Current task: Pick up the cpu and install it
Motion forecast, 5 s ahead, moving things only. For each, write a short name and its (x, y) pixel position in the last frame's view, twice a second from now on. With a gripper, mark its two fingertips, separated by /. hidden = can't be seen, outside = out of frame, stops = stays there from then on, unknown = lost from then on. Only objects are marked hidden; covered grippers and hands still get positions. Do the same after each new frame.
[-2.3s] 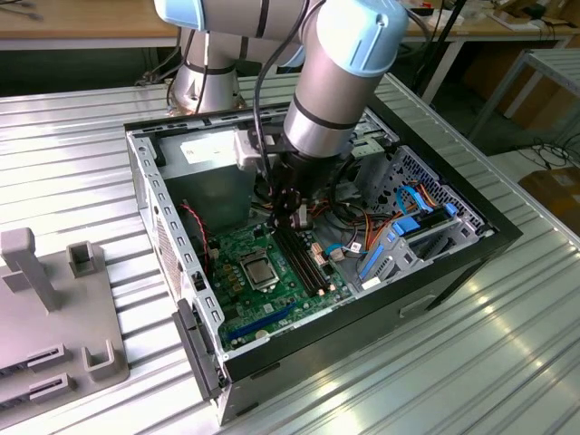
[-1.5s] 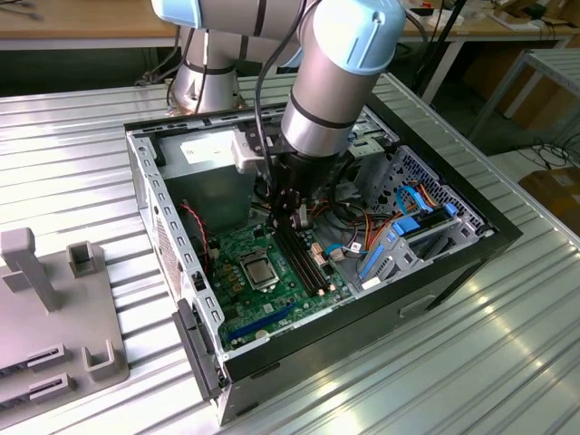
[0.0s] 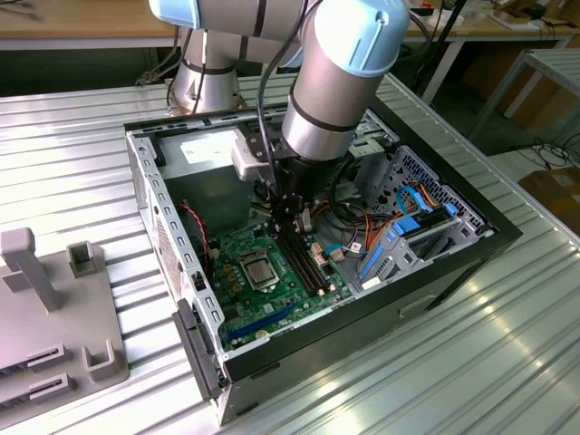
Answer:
gripper: (274, 233)/(275, 233) (276, 236)/(276, 236) (278, 239)/(278, 239) (279, 243)/(279, 243) (281, 249)/(281, 249) (282, 254)/(282, 254) (283, 260)/(283, 261) (284, 265)/(284, 266) stops

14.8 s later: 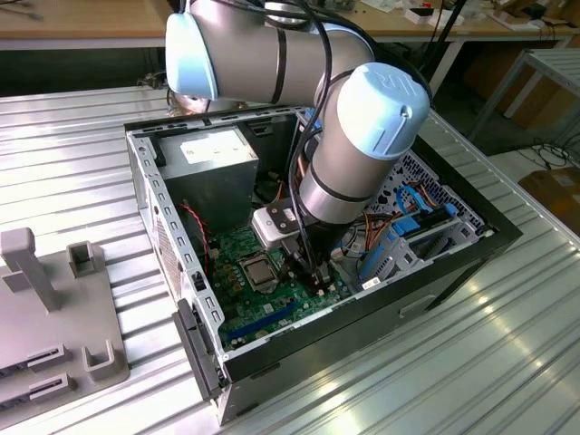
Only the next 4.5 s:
gripper: (286, 276)/(287, 276) (287, 277)/(287, 277) (287, 277)/(287, 277) (288, 271)/(288, 271) (289, 264)/(289, 264) (283, 263)/(283, 264) (281, 264)/(281, 264) (280, 264)/(280, 264) stops

